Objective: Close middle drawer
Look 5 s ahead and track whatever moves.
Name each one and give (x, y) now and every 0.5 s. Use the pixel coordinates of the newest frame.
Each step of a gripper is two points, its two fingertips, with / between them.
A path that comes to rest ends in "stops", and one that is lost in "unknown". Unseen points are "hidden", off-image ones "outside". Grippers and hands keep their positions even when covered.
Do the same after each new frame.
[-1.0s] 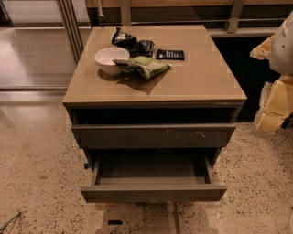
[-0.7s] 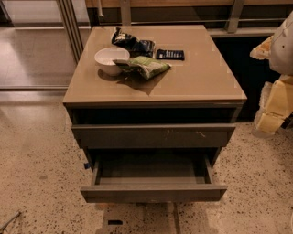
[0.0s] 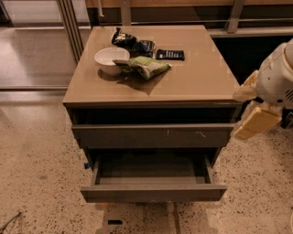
robot gripper: (233, 97)/(233, 136) (209, 141)/(209, 153) (195, 170)/(195, 173) (194, 175)/(195, 178) (193, 194)/(193, 197) (190, 210)/(191, 214) (189, 219)/(190, 223) (191, 219)/(192, 222) (190, 213)/(191, 216) (186, 204)/(186, 207) (182, 197)/(182, 201)

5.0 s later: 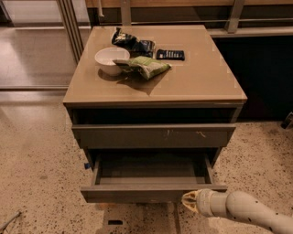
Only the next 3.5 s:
gray drawer: (152, 175) (152, 171) (152, 166) (152, 161) (152, 156) (152, 153) stops
robot gripper: (182, 197)/(182, 201) (180, 193)/(180, 196) (179, 186)/(179, 189) (178, 179)/(178, 182) (178, 171)/(178, 175) (177, 167)/(177, 170) (177, 169)/(177, 172) (178, 171)/(178, 174)

